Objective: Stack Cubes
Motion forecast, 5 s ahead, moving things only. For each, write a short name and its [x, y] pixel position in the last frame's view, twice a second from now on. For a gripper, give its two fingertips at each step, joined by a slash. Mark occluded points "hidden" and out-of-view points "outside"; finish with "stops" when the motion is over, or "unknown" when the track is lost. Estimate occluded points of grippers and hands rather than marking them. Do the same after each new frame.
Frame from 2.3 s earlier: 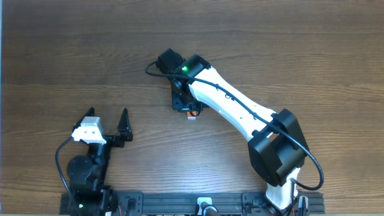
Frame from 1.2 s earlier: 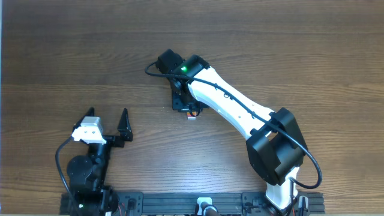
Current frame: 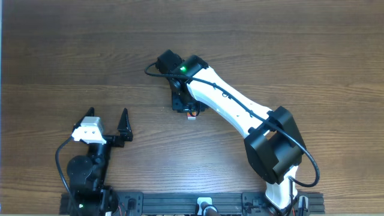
right gripper: [185, 109]/[195, 109] [172, 106]/[209, 104] [174, 85]/[209, 83] [175, 81]/[208, 78] [174, 83]/[207, 79] [174, 83]/[207, 79] [178, 83]/[205, 81] [183, 83]/[199, 82] [186, 83]/[194, 82] [188, 84]/[196, 83] [187, 77]/[196, 76]

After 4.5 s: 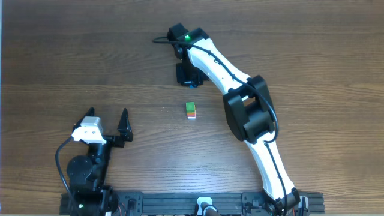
blue cube: [192, 83] [191, 76] [188, 99] [188, 101] [188, 103] stops
right gripper: [188, 84]/[196, 83] [187, 77]/[196, 76] [184, 100]/[194, 100] [184, 102]/[194, 102] [184, 104]/[194, 103] [185, 106]/[194, 105] [185, 107]/[194, 106] [185, 107]/[194, 106] [185, 106]/[194, 106] [178, 107]/[202, 106] [170, 106]/[210, 104]

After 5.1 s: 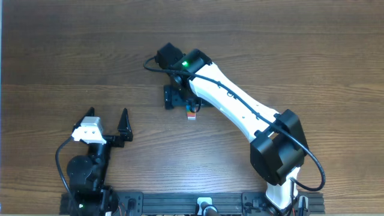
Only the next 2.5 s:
right gripper: [169, 106]/[210, 103] [209, 43]/[248, 43] [271, 31]/[317, 34] [313, 69]/[356, 58] [289, 108]/[332, 110] [280, 109]/[319, 111]

